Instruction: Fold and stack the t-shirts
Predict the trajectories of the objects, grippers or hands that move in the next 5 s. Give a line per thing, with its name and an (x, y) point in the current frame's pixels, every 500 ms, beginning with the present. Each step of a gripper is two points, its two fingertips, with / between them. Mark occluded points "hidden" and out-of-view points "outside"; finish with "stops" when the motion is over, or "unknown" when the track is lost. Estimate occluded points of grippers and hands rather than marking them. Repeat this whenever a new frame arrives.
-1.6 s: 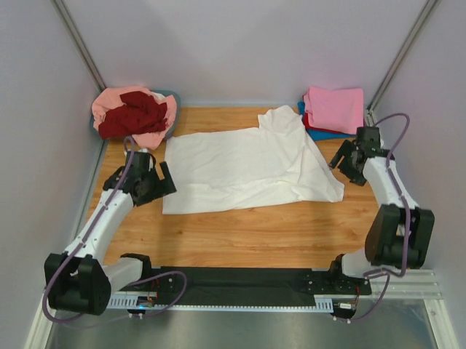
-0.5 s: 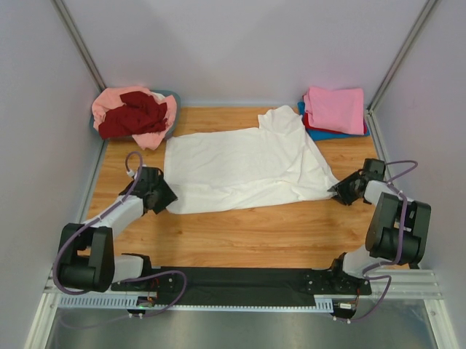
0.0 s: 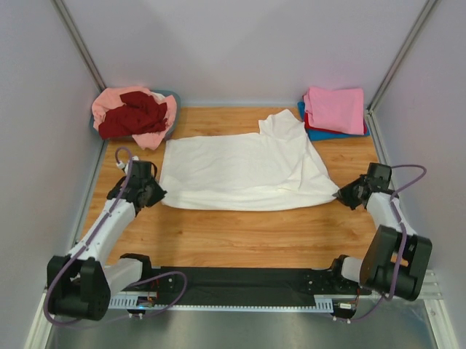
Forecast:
white t-shirt with black print: (248, 168) (248, 179) (249, 188) stops
robot's left gripper: (162, 196)/(162, 196) (157, 211)/(158, 210) (138, 190)/(159, 178) (132, 198)/(156, 190) (130, 196)/(154, 189) (132, 196)/(156, 189) (133, 195)/(157, 189) (133, 195)/(156, 189) (134, 195)/(156, 189) (143, 180)/(162, 174) (161, 144)/(177, 140)
robot's right gripper: (335, 195)/(335, 195) (343, 205)/(345, 209) (329, 191)/(341, 206) (293, 195)/(307, 203) (282, 183)/(295, 190) (274, 145)/(288, 153) (288, 124)/(304, 129) (289, 128)/(303, 130) (290, 129)/(290, 129) (289, 132)/(289, 132) (282, 123)/(282, 123)

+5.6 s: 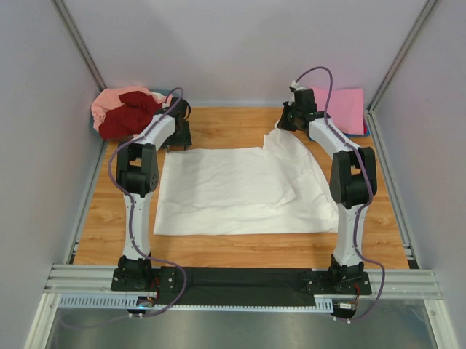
white t-shirt with black print: (249, 189) (249, 189) (249, 189) (249, 188) (249, 188) (248, 189) (248, 189) (247, 193) (246, 198) (247, 201) (249, 203)
robot's left gripper: (168, 151)/(184, 149) (179, 153)/(180, 153) (179, 154)/(179, 154) (174, 140)/(174, 140) (168, 152)/(182, 152) (164, 156)/(177, 154) (176, 154)/(176, 154) (172, 158)/(172, 158) (169, 162)/(169, 162) (166, 163)/(166, 163) (136, 172)/(160, 165)
robot's right gripper: (280, 126)/(280, 126) (285, 126)/(285, 126) (283, 127)/(283, 127) (283, 115)/(283, 115) (289, 126)/(289, 126) (291, 131)/(291, 131) (291, 133)/(291, 133) (304, 145)/(304, 145) (317, 167)/(317, 167) (323, 178)/(323, 178) (320, 190)/(337, 203)

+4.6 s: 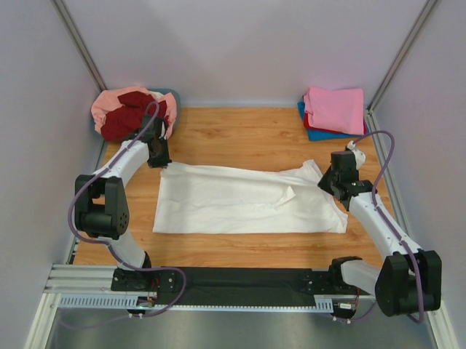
white t-shirt with black print: (247, 201) (250, 203) (249, 203) (249, 203) (240, 193) stops
robot's left gripper: (165, 166)/(165, 166) (136, 169)/(160, 162) (171, 174)/(184, 173) (181, 181)/(191, 180) (191, 198)/(201, 197) (215, 241)/(227, 240) (208, 238)/(218, 239) (199, 240)/(210, 241) (201, 252)/(210, 253) (210, 256)/(210, 256) (208, 257)/(208, 257)
robot's right gripper: (324, 183)/(324, 183) (320, 189)/(338, 202) (299, 178)/(311, 184) (288, 186)/(302, 192) (267, 149)/(279, 156) (234, 128)/(243, 135) (226, 124)/(237, 131) (248, 120)/(266, 125) (270, 229)/(289, 231) (265, 259)/(281, 259) (269, 262)/(270, 262)

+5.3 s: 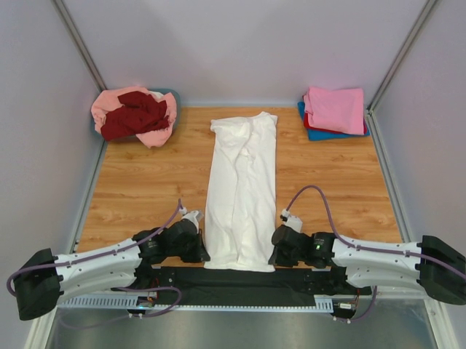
white t-shirt with black print: (242, 193) (242, 191) (243, 181) (243, 172) (243, 166) stops
robot's left gripper: (209, 258)/(209, 258) (209, 252)/(209, 252) (215, 219)/(215, 219) (217, 197)/(217, 197) (218, 184)/(218, 184) (218, 176)/(218, 176) (218, 170)/(218, 170) (218, 168)/(219, 168) (200, 143)/(217, 143) (221, 168)/(234, 168) (216, 154)/(229, 155)
robot's right gripper: (270, 262)/(270, 262) (273, 251)/(273, 251) (276, 214)/(276, 214) (275, 193)/(275, 193) (273, 182)/(273, 182) (272, 176)/(272, 176) (273, 173)/(273, 173) (268, 170)/(271, 170) (277, 135)/(291, 137) (261, 173)/(262, 173) (273, 166)/(274, 166)

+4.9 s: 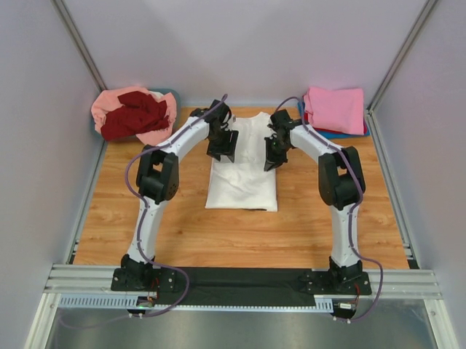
white t-shirt with black print: (243, 163) (243, 163) (243, 163) (247, 165) (247, 165) (247, 165) (247, 165) (246, 168) (245, 178) stops
robot's left gripper: (221, 160)/(234, 161) (215, 157)/(229, 158) (228, 198)/(235, 198) (214, 213)/(223, 214) (204, 203)/(221, 203) (205, 215)/(219, 215) (207, 213)/(221, 212) (215, 213)/(215, 213) (214, 217)/(214, 217) (206, 221)/(206, 221) (205, 199)/(205, 199)
robot's right gripper: (266, 169)/(268, 169) (279, 162)/(279, 162) (264, 203)/(264, 203) (276, 210)/(276, 210) (281, 196)/(298, 199) (279, 211)/(290, 214) (274, 207)/(279, 209) (276, 209)/(276, 209) (279, 213)/(279, 213) (284, 220)/(284, 220) (283, 195)/(283, 195)

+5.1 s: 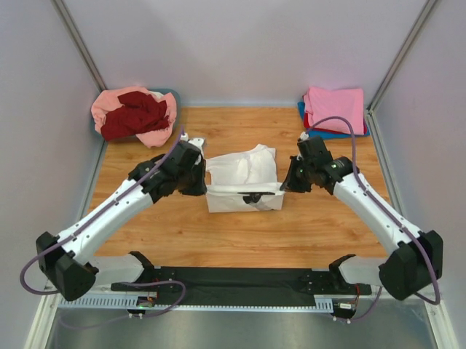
white t-shirt with black print: (244, 181) (246, 174) (246, 174) (246, 174) (239, 178) (248, 168) (286, 127) (312, 106) (317, 101) (329, 92) (328, 103)
robot's left gripper: (205, 190)/(205, 190) (208, 140)/(219, 138) (204, 152)/(217, 150) (203, 170)/(215, 169) (188, 177)/(201, 178) (169, 195)/(183, 197) (160, 198)/(176, 200) stops
robot's right gripper: (283, 188)/(283, 188) (266, 132)/(279, 137) (268, 154)/(286, 160) (263, 157)/(276, 163) (256, 166)/(256, 166) (269, 141)/(269, 141) (296, 103)/(296, 103) (320, 84)/(320, 84) (332, 79)/(332, 79) (351, 69)/(351, 69) (353, 87)/(354, 87)

